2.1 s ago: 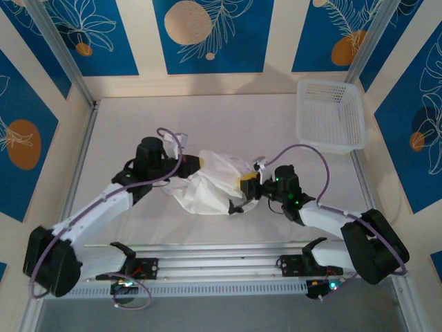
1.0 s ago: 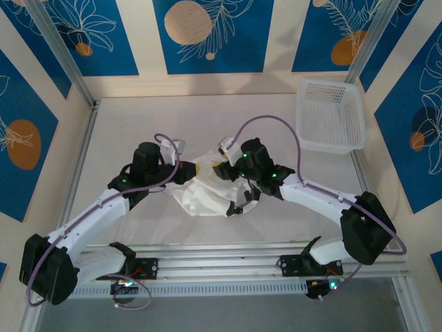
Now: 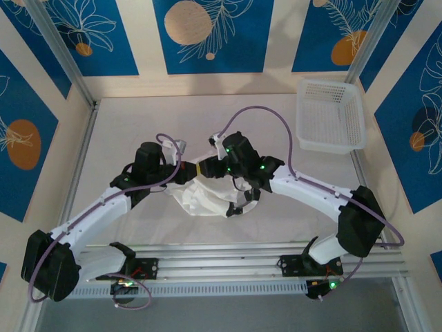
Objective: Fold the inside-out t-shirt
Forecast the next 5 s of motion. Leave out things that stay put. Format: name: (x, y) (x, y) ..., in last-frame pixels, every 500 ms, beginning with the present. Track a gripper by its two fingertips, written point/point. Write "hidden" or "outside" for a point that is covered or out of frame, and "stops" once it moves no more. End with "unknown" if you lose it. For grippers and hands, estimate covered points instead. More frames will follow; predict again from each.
white t-shirt: (211, 185) (211, 185) (211, 185) (211, 185) (211, 185) (208, 187) (204, 188) (207, 186) (208, 181) (203, 179) (206, 188)
robot's left gripper: (200, 169)/(200, 169) (200, 169)/(200, 169) (200, 170)/(200, 170) (199, 170)/(199, 170) (183, 172)/(183, 172) (141, 167)/(154, 167) (140, 163)/(157, 162) (212, 181)/(226, 185) (161, 161)/(161, 161) (135, 176)/(149, 173) (197, 185)/(209, 186)
robot's right gripper: (201, 164)/(211, 160) (207, 162)/(216, 159) (239, 163)/(246, 161) (220, 167)/(233, 162) (220, 161)/(220, 161) (190, 162)/(190, 161) (194, 164)/(202, 159) (237, 175)/(247, 176) (255, 146)/(255, 146) (223, 183)/(224, 182) (255, 173)/(255, 173)

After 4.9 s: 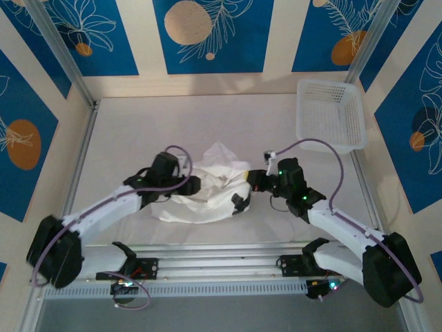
robot's left gripper: (187, 183)/(198, 183) (219, 184)/(229, 182) (214, 160)/(214, 160) (211, 171)/(211, 171) (202, 168)/(202, 168) (188, 168)/(196, 170) (217, 177)/(226, 179) (228, 167)/(228, 167) (218, 166)/(218, 166) (220, 171)/(220, 171) (213, 166)/(213, 166)
robot's right gripper: (246, 174)/(246, 174) (252, 183)/(252, 183) (258, 190)/(264, 191) (216, 170)/(225, 160) (224, 159)/(224, 159) (231, 156)/(231, 156) (229, 156)/(230, 156) (242, 149)/(242, 149) (252, 147)/(256, 150) (236, 185)/(245, 172) (232, 171)/(232, 171)

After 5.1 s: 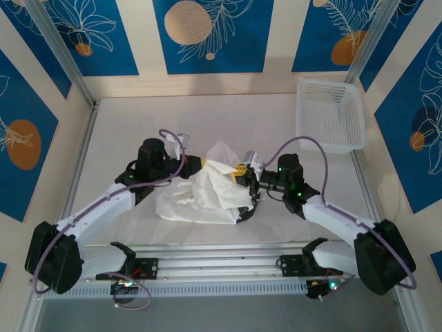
robot's left gripper: (204, 161)/(204, 161) (191, 161)/(198, 162) (209, 171)/(219, 173) (216, 163)/(216, 163) (216, 169)/(216, 169) (201, 166)/(201, 166) (192, 171)/(204, 173) (216, 151)/(231, 150) (205, 155)/(205, 155) (204, 147)/(204, 147) (213, 160)/(214, 160)
robot's right gripper: (231, 171)/(231, 171) (223, 152)/(223, 152) (221, 152)/(221, 152) (241, 150)/(246, 151) (227, 162)/(236, 161) (246, 155)/(246, 155) (247, 149)/(247, 149) (237, 151)/(237, 151) (246, 149)/(246, 149) (256, 156)/(257, 156) (268, 152)/(276, 154)

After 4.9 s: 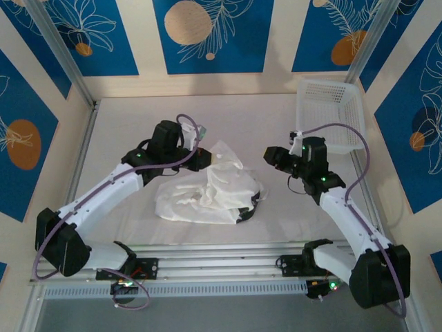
white t-shirt: (212, 189) (212, 189) (212, 190) (212, 190) (212, 190) (212, 189) (215, 185) (204, 158) (195, 145) (218, 166) (230, 176)
robot's left gripper: (212, 158)/(213, 158) (222, 183)/(230, 189) (185, 166)/(198, 170) (177, 174)/(190, 174) (175, 175)/(188, 175) (171, 194)/(186, 193) (175, 208)/(185, 208) (155, 114)/(156, 114) (154, 33)/(160, 33) (165, 121)/(182, 120) (169, 215)/(179, 211)
robot's right gripper: (265, 151)/(272, 154) (266, 153)/(273, 156) (237, 179)/(244, 175) (224, 210)/(233, 207) (226, 204)/(234, 203) (226, 180)/(226, 180) (233, 158)/(234, 158) (249, 138)/(249, 138) (256, 135)/(256, 135) (278, 149)/(278, 149) (271, 147)/(271, 147)

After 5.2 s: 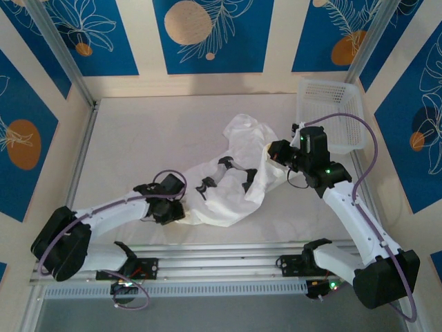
white t-shirt: (230, 176) (229, 176) (226, 163) (224, 150) (227, 159) (231, 179) stops
robot's left gripper: (173, 218)/(180, 216) (171, 212)/(171, 212) (168, 205)/(168, 205) (101, 109)/(101, 109) (127, 96)/(127, 96) (160, 143)/(164, 142) (158, 160)/(163, 157) (165, 187)/(171, 182) (168, 183)/(171, 180) (167, 181)/(169, 179) (165, 168)/(165, 168)
robot's right gripper: (271, 147)/(271, 147) (270, 146)/(270, 146) (272, 140)/(272, 140) (330, 97)/(330, 97) (318, 88)/(318, 88) (282, 141)/(282, 141) (284, 137)/(284, 137) (281, 140)/(281, 140) (281, 140)/(281, 140) (280, 141)/(280, 141) (282, 136)/(282, 136)

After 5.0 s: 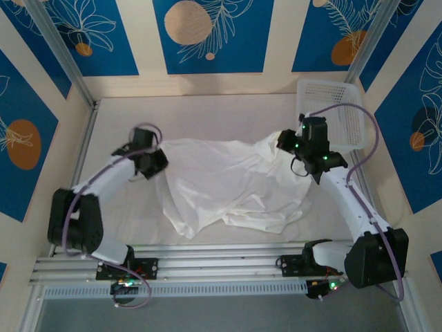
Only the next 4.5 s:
white t-shirt: (232, 182) (215, 113) (216, 113) (220, 137) (226, 177) (229, 184) (229, 184) (222, 174) (215, 163) (215, 163)
robot's left gripper: (164, 166)/(164, 166) (38, 67)/(38, 67) (27, 74)/(27, 74) (46, 59)/(46, 59) (112, 100)/(124, 94) (148, 111)/(152, 109) (170, 166)/(170, 166) (154, 148)/(154, 148) (139, 127)/(141, 126) (163, 141)/(172, 138)
robot's right gripper: (283, 135)/(283, 135) (359, 53)/(359, 53) (380, 24)/(380, 24) (340, 5)/(340, 5) (254, 60)/(268, 63) (268, 84)/(280, 86) (276, 158)/(276, 159) (259, 155)/(259, 155) (245, 133)/(245, 133) (279, 179)/(282, 182)

